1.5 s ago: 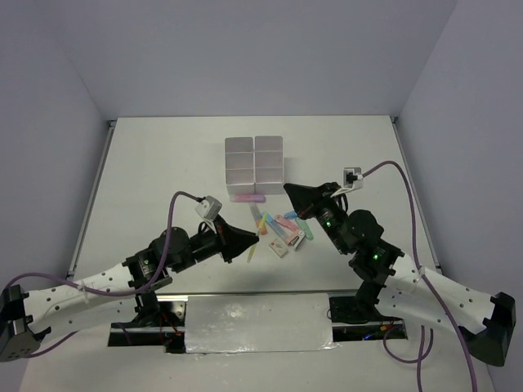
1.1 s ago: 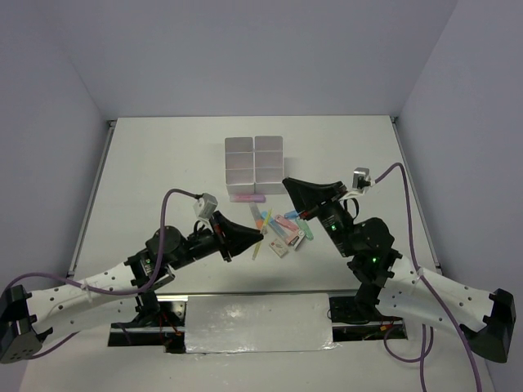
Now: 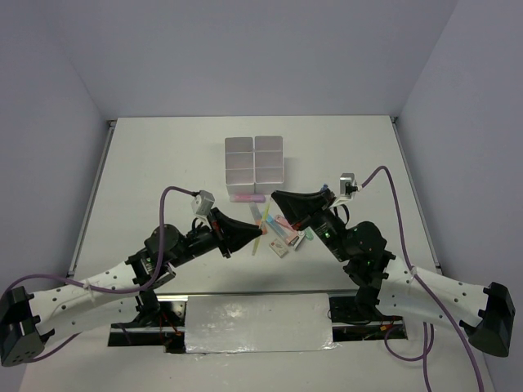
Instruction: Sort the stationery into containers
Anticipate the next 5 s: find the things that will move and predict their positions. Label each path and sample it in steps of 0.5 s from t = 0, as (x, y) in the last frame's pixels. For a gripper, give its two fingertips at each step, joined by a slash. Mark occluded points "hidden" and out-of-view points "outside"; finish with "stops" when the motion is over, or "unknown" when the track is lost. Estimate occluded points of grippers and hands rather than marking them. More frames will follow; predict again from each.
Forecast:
thin yellow pen: (261, 227) (261, 227) (260, 228) (258, 228) (257, 228) (257, 226) (257, 225) (257, 216) (259, 212) (257, 215) (256, 229)
robot's left gripper: (260, 229)/(260, 229) (260, 229)/(260, 229) (259, 228)/(259, 228) (257, 227)/(257, 227) (257, 227)/(257, 227) (257, 225)/(257, 225) (256, 221)/(256, 221) (256, 216)/(256, 216) (259, 215)/(259, 215) (265, 219)/(266, 221) (266, 229)/(266, 231)
robot's right gripper: (274, 191)/(274, 191) (271, 192)/(271, 192) (270, 192)/(270, 192) (266, 194)/(267, 194) (268, 195)/(268, 195) (266, 197)/(267, 197) (262, 197)/(262, 197) (256, 208)/(259, 206) (259, 206)/(259, 206) (255, 209)/(256, 208) (254, 202)/(265, 191)

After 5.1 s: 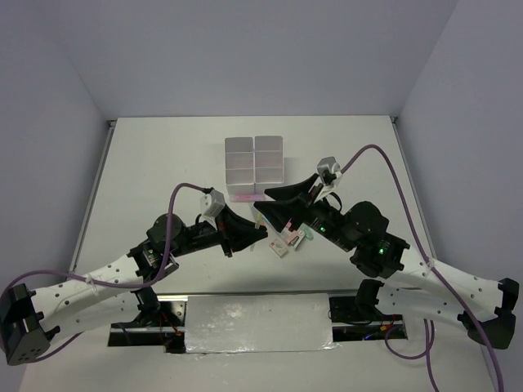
thin yellow pen: (256, 231) (253, 234) (249, 238) (248, 236) (249, 230) (253, 213) (260, 184) (245, 140) (240, 126) (246, 147) hidden
robot's left gripper: (266, 229)/(266, 232) (265, 231)/(266, 234) (258, 239)/(259, 241) (256, 241)/(257, 243) (258, 232)/(259, 235) (260, 233)/(261, 236) (229, 193)/(251, 205) (192, 211)/(217, 222) (194, 225)/(217, 240) stops
robot's right gripper: (255, 201)/(265, 190) (257, 198)/(257, 198) (251, 210)/(252, 210) (248, 215)/(251, 212) (248, 222)/(256, 214) (240, 212)/(241, 211) (253, 164)/(255, 163) (240, 127)/(241, 126) (233, 111)/(234, 111) (236, 129)/(241, 127) (234, 134)/(254, 127)

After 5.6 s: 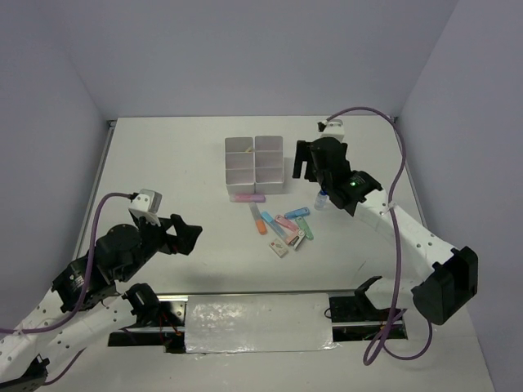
clear bottle with blue cap: (322, 198) (322, 198) (322, 198) (322, 198) (312, 163) (286, 138) (272, 131) (272, 138) (266, 145) (261, 147) (260, 148)
robot's right gripper: (298, 163)/(324, 164) (318, 181)/(341, 184) (317, 190)/(335, 191) (322, 192)/(328, 192) (315, 159)/(321, 159) (289, 131)/(294, 131) (273, 131)/(278, 130) (271, 131)/(277, 129) (268, 142)/(274, 141) (261, 143)/(274, 139) (289, 192)/(311, 189)

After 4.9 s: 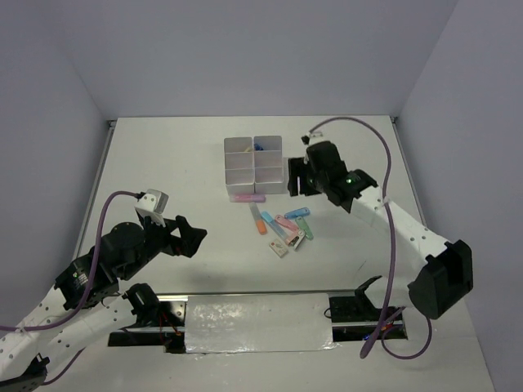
small pink and white stapler: (296, 239) (296, 239) hidden hidden hidden hidden (270, 224) (263, 223) (260, 222) (252, 211) (237, 170)
robot's left gripper: (180, 222)/(206, 230) (181, 222)/(207, 230) (180, 222)/(206, 230) (181, 223)/(207, 230) (181, 223)/(207, 231) (190, 222)/(214, 228) (249, 220)/(265, 222) (247, 216)/(262, 216) (249, 215)/(260, 215) (253, 213)/(260, 215) (231, 160)/(237, 167)
robot's right gripper: (288, 186)/(308, 183) (290, 221)/(316, 224) (289, 236)/(313, 242) (288, 234)/(308, 241) (290, 238)/(303, 242) (291, 224)/(300, 226) (266, 233)/(272, 227) (253, 228)/(260, 222) (252, 228)/(259, 221) (247, 231)/(270, 211) (284, 223)/(307, 207)

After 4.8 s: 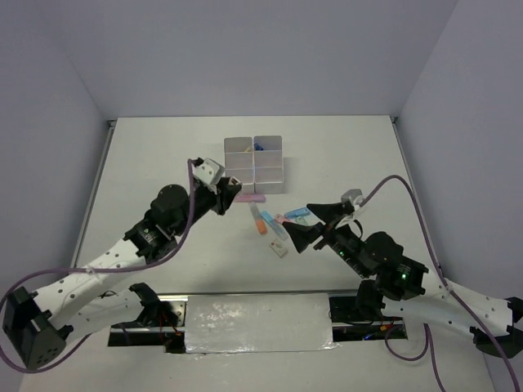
small pink and white stapler: (234, 183) (245, 141) (244, 152) (243, 155) (241, 158) hidden (239, 167) stops
robot's left gripper: (232, 179)/(240, 184) (247, 136)/(250, 144) (247, 149)/(249, 156) (244, 151)/(246, 159) (242, 154)/(244, 161) (238, 142)/(246, 164) (208, 119)/(228, 130) (178, 191)/(198, 185) (157, 207)/(183, 204) (157, 209)/(184, 207) (177, 209)/(196, 205)
robot's right gripper: (282, 221)/(305, 205) (286, 230)/(308, 214) (282, 231)/(305, 213) (279, 231)/(302, 212) (277, 234)/(299, 213) (277, 236)/(297, 215) (269, 224)/(293, 210) (257, 219)/(273, 212) (251, 224)/(266, 217) (254, 226)/(263, 222) (248, 233)/(254, 230)

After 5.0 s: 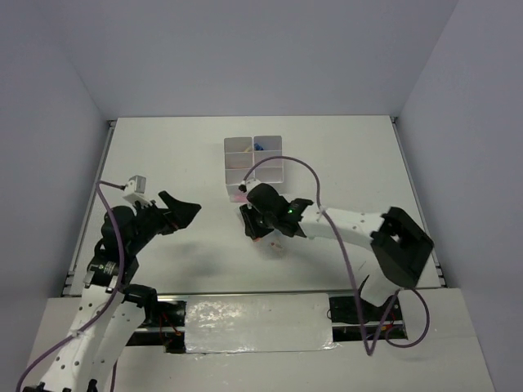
orange-capped highlighter: (250, 225) (244, 224) (240, 221) (236, 216) (233, 211) (225, 207) (222, 207) (226, 203) (263, 185) hidden (279, 153)
robot's left gripper: (180, 210)/(199, 205) (215, 208)/(228, 204) (226, 204)/(235, 203) (237, 205)/(239, 205) (228, 198)/(229, 199) (218, 194)/(217, 195) (217, 196)/(217, 197) (217, 195)/(215, 198) (179, 169)/(202, 160) (169, 205)/(197, 209) (173, 208)/(200, 214)
robot's right gripper: (246, 232)/(252, 229) (235, 226)/(240, 222) (239, 231)/(244, 227) (238, 226)/(243, 221) (255, 218)/(270, 209) (242, 214)/(250, 212) (235, 215)/(239, 213) (234, 212)/(236, 211) (280, 191)/(285, 190) (280, 162)/(286, 161) (279, 152)/(285, 150)

